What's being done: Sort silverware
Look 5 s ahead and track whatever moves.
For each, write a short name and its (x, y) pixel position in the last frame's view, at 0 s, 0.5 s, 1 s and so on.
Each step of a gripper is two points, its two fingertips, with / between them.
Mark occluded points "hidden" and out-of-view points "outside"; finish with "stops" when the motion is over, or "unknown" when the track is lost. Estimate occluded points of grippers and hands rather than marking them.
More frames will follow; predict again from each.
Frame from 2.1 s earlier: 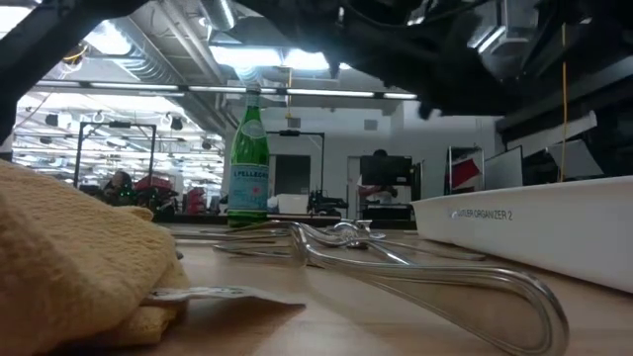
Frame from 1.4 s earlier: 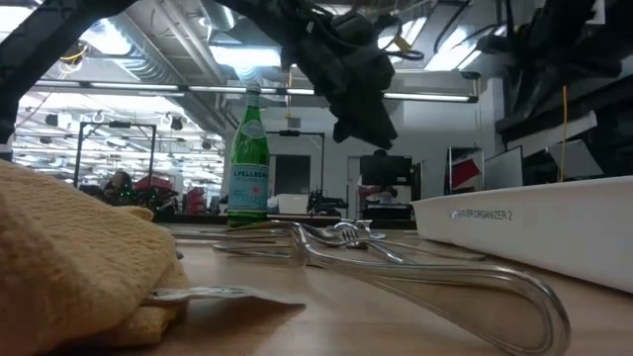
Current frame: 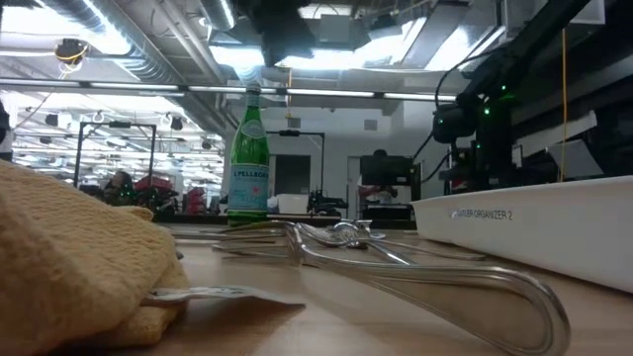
silver spoon: hidden hidden hidden hidden hidden hidden hidden (450, 104) (514, 71) (593, 119) (584, 180)
robot's left gripper: (312, 59)/(312, 47) (278, 69)/(279, 57) (267, 57)/(268, 46) (256, 33)/(257, 21) (230, 50)/(230, 37) (225, 73)/(224, 60) stops
robot's right gripper: (491, 219)/(502, 218) (490, 222)/(501, 222) (493, 232)/(504, 231) (495, 232)/(498, 232) (490, 225)/(492, 225) (467, 185)/(469, 185) (440, 138)/(442, 139) (431, 112)/(432, 113) (474, 94)/(476, 95) (606, 127)/(610, 127) (607, 196)/(613, 197)

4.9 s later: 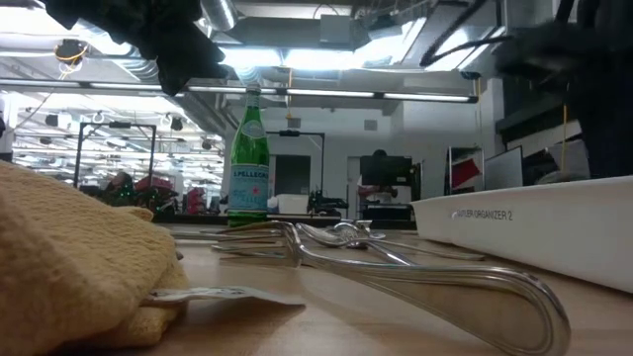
robot's left gripper: (226, 74)/(225, 61) (225, 75)/(224, 62) (225, 75)/(224, 62) (226, 74)/(224, 61) (238, 51)/(236, 38) (234, 59)/(232, 46) (231, 65)/(229, 53) stops
robot's right gripper: (609, 188)/(614, 189) (610, 201)/(622, 203) (619, 200)/outside (582, 97)/(609, 105) (483, 88)/(499, 95) (469, 117)/(484, 121) (463, 124)/(477, 127) (434, 116)/(448, 121) (398, 97)/(410, 105) (380, 82)/(390, 91) (384, 85)/(394, 94)

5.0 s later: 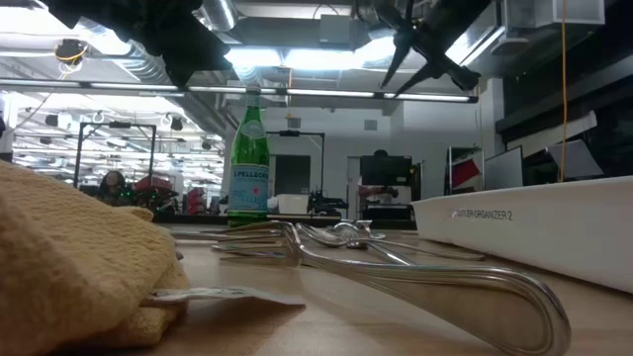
robot's left gripper: (231, 65)/(229, 54) (231, 65)/(229, 54) (231, 65)/(229, 54) (231, 65)/(228, 54) (223, 92)/(221, 84) (222, 99)/(221, 93) (223, 100)/(221, 94) (220, 104)/(219, 98) (220, 104)/(219, 98) (219, 105)/(218, 100) (218, 108)/(217, 104)
robot's right gripper: (384, 85)/(394, 94) (433, 132)/(446, 136) (445, 184)/(459, 185) (452, 208)/(465, 208) (456, 221)/(468, 219) (456, 222)/(467, 221) (465, 229)/(476, 228) (465, 229)/(476, 229) (456, 225)/(467, 226) (459, 224)/(469, 225) (473, 235)/(484, 236)

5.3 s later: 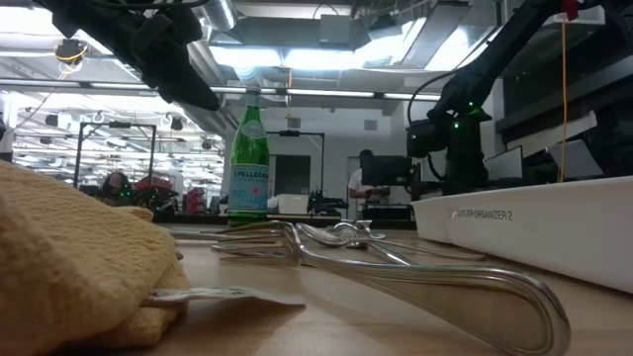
silver table knife: hidden hidden hidden hidden hidden (368, 172) (380, 117) (488, 87) (534, 151) hidden hidden
robot's left gripper: (218, 108)/(217, 104) (218, 108)/(217, 103) (218, 108)/(217, 103) (218, 108)/(217, 103) (218, 108)/(218, 103) (218, 108)/(218, 103) (218, 108)/(218, 103) (218, 108)/(218, 103) (217, 108)/(218, 102) (217, 109)/(218, 103) (203, 122)/(205, 114)
robot's right gripper: (473, 236)/(476, 236) (472, 236)/(476, 236) (469, 236)/(473, 236) (453, 223)/(457, 223) (398, 201)/(401, 203) (363, 168)/(365, 171) (363, 109)/(366, 112) (450, 86)/(456, 90) (532, 138)/(539, 142) (559, 212)/(569, 216) (547, 208)/(580, 221)

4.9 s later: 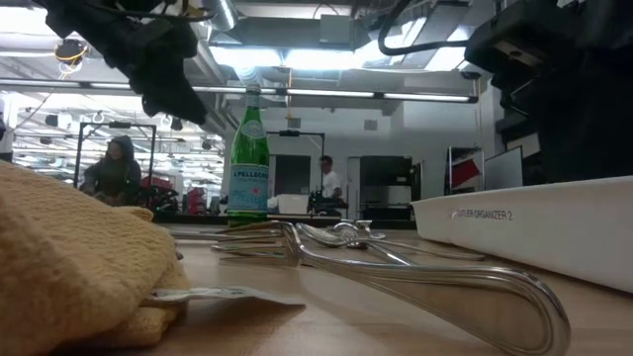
silver spoon: (381, 244) (381, 244) (381, 244) (381, 244) (381, 244) (381, 244) (381, 244) (381, 244) (372, 229) (360, 209) (348, 190)
robot's left gripper: (204, 122)/(205, 116) (201, 119)/(204, 108) (201, 119)/(204, 108) (202, 118)/(205, 107) (209, 115)/(212, 103) (209, 126)/(213, 116) stops
robot's right gripper: (549, 209)/(578, 220) (544, 196)/(576, 211) (453, 119)/(473, 140) (391, 147)/(403, 159) (383, 199)/(390, 207) (381, 238)/(387, 241) (383, 251)/(389, 251) (387, 258)/(392, 257) (388, 258)/(391, 257) (369, 249)/(370, 249) (353, 202)/(353, 202)

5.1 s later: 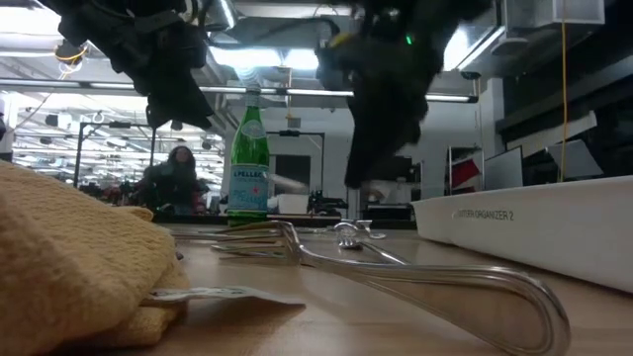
silver spoon: (346, 186) (377, 77) (475, 42) (598, 94) hidden hidden hidden hidden hidden hidden hidden
silver utensil: (193, 236) (193, 236) (193, 236) (193, 236) (193, 236) (193, 236) (193, 236) (193, 236) (193, 236) (201, 231) (208, 226)
robot's left gripper: (209, 126)/(210, 116) (196, 133)/(190, 122) (205, 175)/(199, 168) (210, 184)/(202, 179) (211, 183)/(203, 178) (206, 187)/(198, 182) (193, 198)/(184, 196) (176, 239)/(165, 241) (168, 252)/(161, 254) (176, 246)/(172, 247) (219, 215)/(216, 216)
robot's right gripper: (350, 183)/(351, 183) (360, 75)/(360, 75) (476, 30)/(477, 30) (623, 75)/(626, 75) outside outside (623, 177)/outside (573, 134)/(610, 142) stops

